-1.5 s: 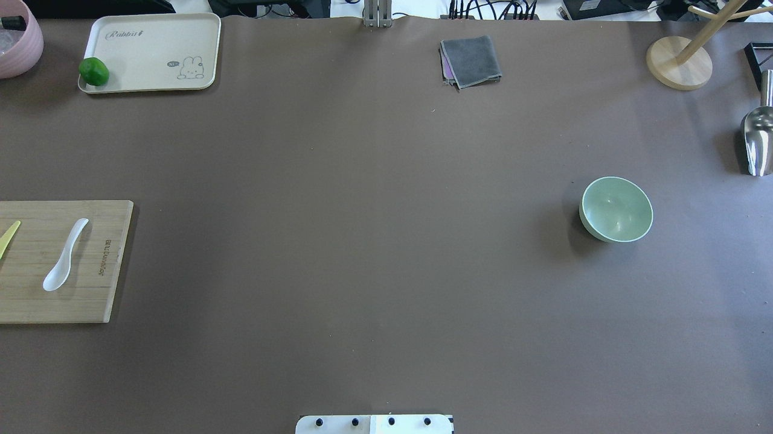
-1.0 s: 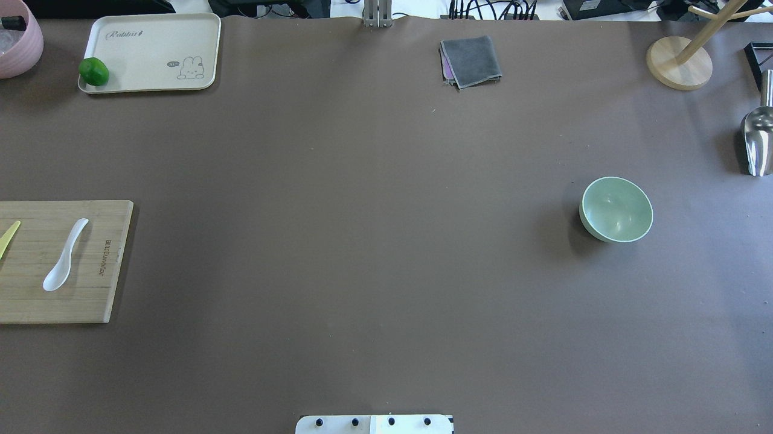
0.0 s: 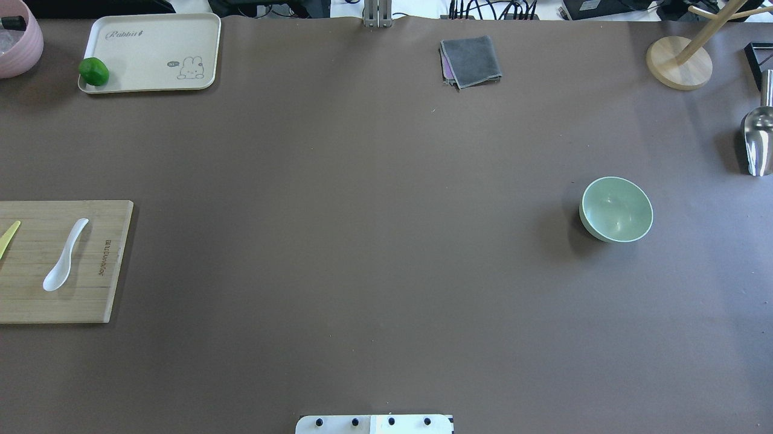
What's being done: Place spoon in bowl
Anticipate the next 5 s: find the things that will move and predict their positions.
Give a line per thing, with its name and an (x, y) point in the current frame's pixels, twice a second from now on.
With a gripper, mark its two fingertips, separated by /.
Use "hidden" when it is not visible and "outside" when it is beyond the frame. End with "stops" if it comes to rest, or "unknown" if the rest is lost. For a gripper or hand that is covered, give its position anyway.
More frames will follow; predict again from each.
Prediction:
light green bowl: (616, 210) (616, 210) (616, 210) (616, 210) (616, 210) (616, 210) (611, 208) (593, 201) (542, 184) (426, 213) (381, 243)
robot's right gripper: outside outside outside (718, 169)/(765, 173) (630, 199)/(672, 206) (624, 205)/(658, 210) (634, 212)/(653, 215) (630, 213)/(631, 213) (542, 189)/(544, 190) (438, 221)/(440, 222) (410, 255)/(412, 256)

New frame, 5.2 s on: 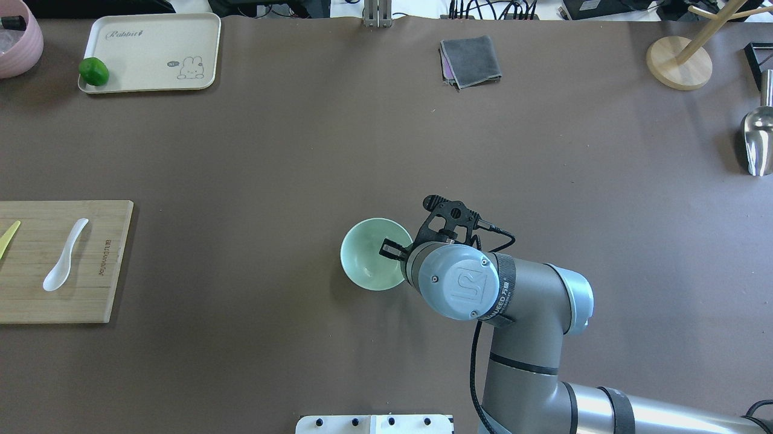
white soup spoon: (64, 258) (64, 258) (64, 258) (64, 258) (64, 258) (64, 258) (65, 257) (77, 250) (152, 231) (232, 230) (288, 247)
robot's left gripper: outside outside outside/(20, 112) (30, 173)/(70, 175) (43, 225)/(82, 230) (59, 245)/(85, 251) (70, 248)/(83, 251) (79, 243)/(86, 245) (146, 215)/(154, 215) (265, 212)/(272, 211) (367, 249)/(376, 248)
robot's right gripper: (408, 255)/(415, 258) (398, 222)/(439, 237) (463, 137)/(512, 151) (558, 119)/(610, 126) (614, 127)/(667, 130) (618, 126)/(671, 130) (618, 126)/(671, 129) (618, 126)/(672, 130) (630, 132)/(683, 136) (701, 147)/(753, 146) outside

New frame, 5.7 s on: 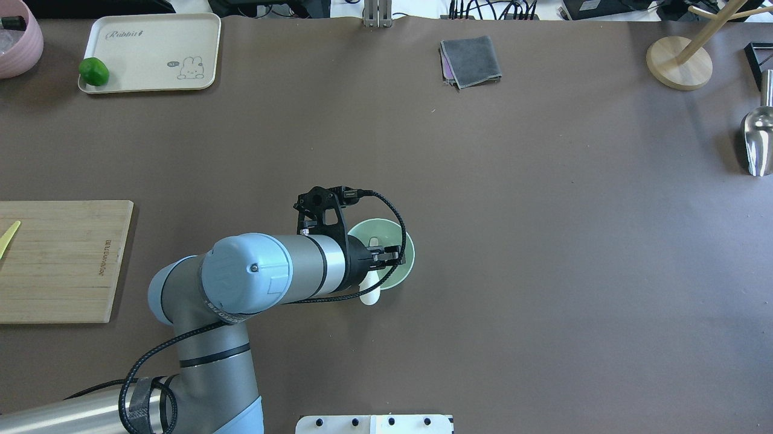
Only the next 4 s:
robot's left gripper: (377, 257)/(400, 255) (345, 224)/(381, 220) (205, 142)/(254, 148) (36, 132)/(90, 149) outside outside outside outside outside

